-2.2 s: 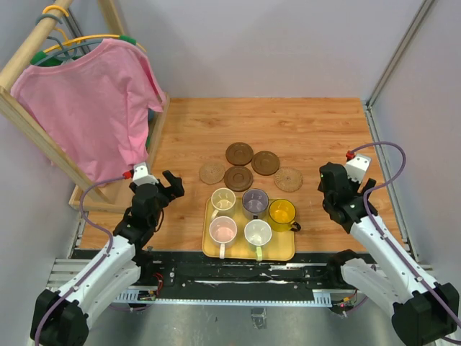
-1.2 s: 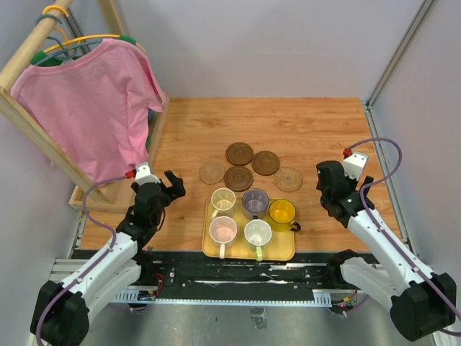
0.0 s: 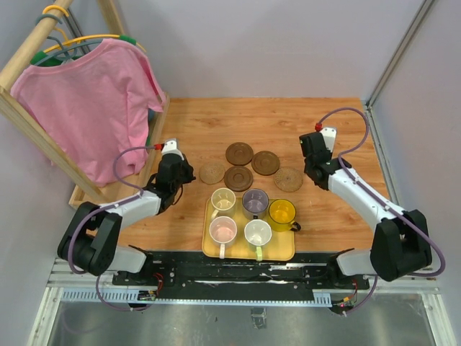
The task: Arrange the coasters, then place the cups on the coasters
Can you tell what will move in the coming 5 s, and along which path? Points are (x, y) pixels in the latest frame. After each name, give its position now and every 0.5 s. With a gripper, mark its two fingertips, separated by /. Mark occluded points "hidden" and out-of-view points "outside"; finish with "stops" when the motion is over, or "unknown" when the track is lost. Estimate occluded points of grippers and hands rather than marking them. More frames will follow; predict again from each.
light woven coaster: (212, 172) (212, 172) (212, 172) (212, 172) (212, 172) (212, 172) (212, 172) (212, 172) (212, 172) (208, 169) (202, 161)
light woven coaster: (288, 180) (288, 180) (288, 180) (288, 180) (288, 180) (288, 180) (288, 180) (288, 180) (288, 180) (292, 177) (300, 172)
robot's left gripper: (192, 167)/(192, 167) (203, 168)/(203, 168) (205, 167)/(205, 167) (204, 168)/(204, 168) (202, 174)/(202, 174) (204, 171)/(204, 171) (207, 170)/(207, 170) (212, 169)/(212, 169) (212, 173)/(212, 173) (205, 169)/(205, 169) (196, 159)/(196, 159)
robot's right gripper: (317, 167)/(317, 168) (297, 173)/(298, 173) (294, 172)/(295, 172) (298, 166)/(300, 166) (303, 168)/(306, 168) (308, 172)/(311, 172) (312, 176)/(313, 177) (301, 180)/(301, 180) (289, 178)/(290, 178) (292, 178)/(292, 178) (308, 167)/(309, 167)

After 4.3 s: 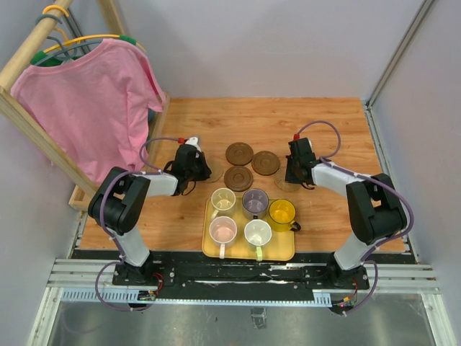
light woven coaster: (211, 172) (204, 164) (198, 156) (196, 154) (196, 154) (197, 154) (198, 150) (200, 149) (200, 149) (200, 149) hidden
light woven coaster: (288, 180) (297, 174) (305, 169) (308, 167) (307, 167) (306, 157) (308, 151) stops
robot's left gripper: (210, 171)/(210, 171) (200, 164)/(200, 164) (195, 154)/(195, 154) (196, 154)/(196, 154) (197, 155)/(197, 155) (197, 155)/(197, 155) (198, 151)/(198, 151) (200, 149)/(200, 149) (201, 141)/(201, 141) (209, 142)/(209, 142) (230, 152)/(230, 152)
robot's right gripper: (289, 180)/(289, 180) (301, 172)/(301, 172) (311, 156)/(312, 156) (314, 157)/(314, 157) (309, 171)/(309, 171) (306, 158)/(307, 158) (310, 153)/(310, 153) (310, 154)/(310, 154) (314, 142)/(314, 142) (287, 148)/(288, 148) (271, 165)/(272, 165)

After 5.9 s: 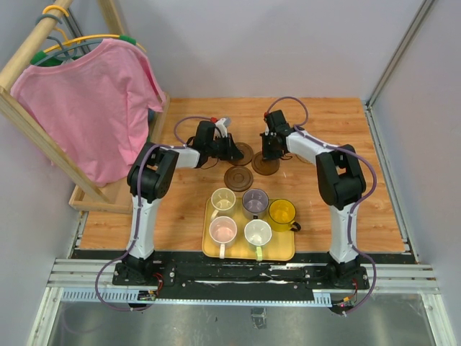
dark brown wooden coaster: (239, 154) (237, 154) (229, 153) (228, 153) (228, 153) (228, 153) (228, 153) (227, 152) (226, 149) stops
dark brown wooden coaster: (265, 163) (274, 157) (281, 153) stops
dark brown wooden coaster: (238, 178) (238, 178) (238, 178) (238, 178) (238, 178) (238, 178) (238, 179) (249, 163) (255, 154) (255, 150) (254, 149)
robot's left gripper: (243, 156)/(243, 156) (239, 153)/(239, 153) (225, 150)/(225, 150) (224, 150)/(224, 150) (224, 151)/(224, 151) (224, 151)/(224, 151) (224, 151)/(224, 151) (224, 150)/(224, 150) (226, 146)/(226, 146) stops
robot's right gripper: (264, 160)/(264, 160) (277, 155)/(277, 155) (284, 150)/(284, 150) (284, 150)/(284, 150) (252, 166)/(252, 166) (239, 178)/(239, 178) (240, 179)/(240, 179) (255, 160)/(255, 160) (256, 151)/(257, 151) (256, 148)/(256, 148) (253, 146)/(254, 145)

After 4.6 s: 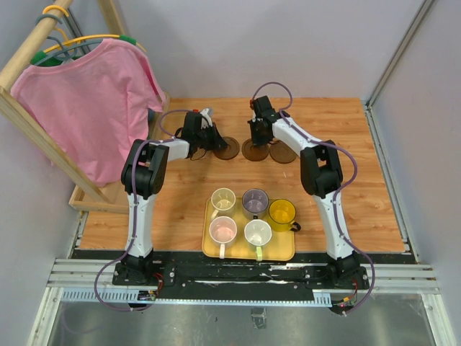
robot's left gripper: (226, 145)/(226, 145) (227, 145)/(227, 145) (227, 145)/(227, 145) (225, 133)/(225, 133) (211, 150)/(211, 150) (208, 154)/(208, 154) (206, 155)/(206, 155) stops
robot's right gripper: (255, 146)/(255, 146) (253, 146)/(254, 145) (254, 145)/(254, 145) (260, 133)/(260, 133) (287, 156)/(287, 156) (288, 161)/(288, 161) (287, 165)/(287, 165) (286, 169)/(287, 169) (285, 164)/(285, 164) (285, 163)/(285, 163) (299, 171)/(299, 171)

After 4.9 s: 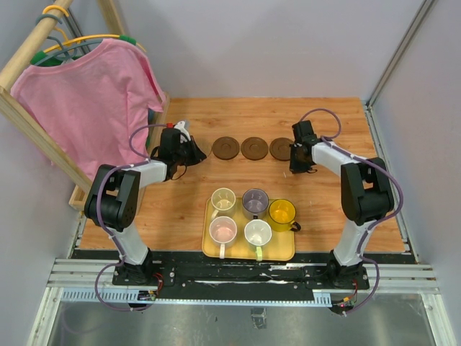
robot's left gripper: (205, 156)/(205, 156) (204, 158)/(204, 158) (203, 158)/(203, 158) (203, 158)/(203, 158) (203, 159)/(203, 159) (203, 159)/(203, 159) (202, 160)/(202, 160) (197, 151)/(197, 151) (184, 148)/(188, 147) (178, 163)/(189, 160) (180, 172)/(194, 170)
robot's right gripper: (294, 172)/(294, 172) (310, 175)/(311, 175) (307, 168)/(308, 168) (305, 163)/(305, 163) (306, 161)/(306, 161) (308, 161)/(308, 161) (308, 169)/(308, 169) (322, 156)/(331, 158) (318, 160)/(339, 164) (306, 190)/(327, 190) (299, 205)/(320, 203)

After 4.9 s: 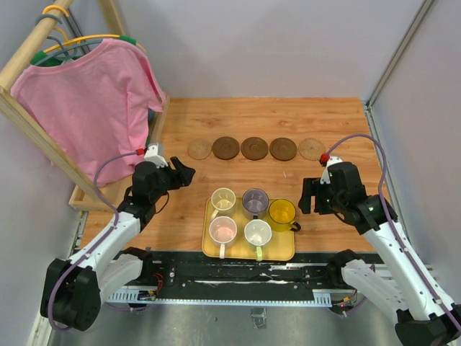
yellow cup with black handle: (282, 215) (282, 215) (282, 215) (281, 214) (281, 214) (281, 213) (282, 212) (283, 209) (286, 191) hidden (319, 138)
robot's left gripper: (180, 172)/(194, 169) (185, 183)/(198, 181) (186, 184)/(199, 182) (186, 187)/(199, 185) (186, 188)/(199, 186) (186, 189)/(199, 187) (186, 189)/(199, 187) (186, 190)/(199, 188) (186, 190)/(199, 188) (186, 179)/(200, 177) (183, 161)/(196, 157)
robot's right gripper: (300, 204)/(321, 203) (290, 219)/(310, 216) (287, 228)/(306, 224) (288, 230)/(296, 228) (283, 233)/(293, 231) (284, 232)/(294, 230) (283, 230)/(289, 229) (284, 228)/(287, 228) (286, 214)/(290, 213) (301, 171)/(305, 170) (317, 156)/(320, 156)

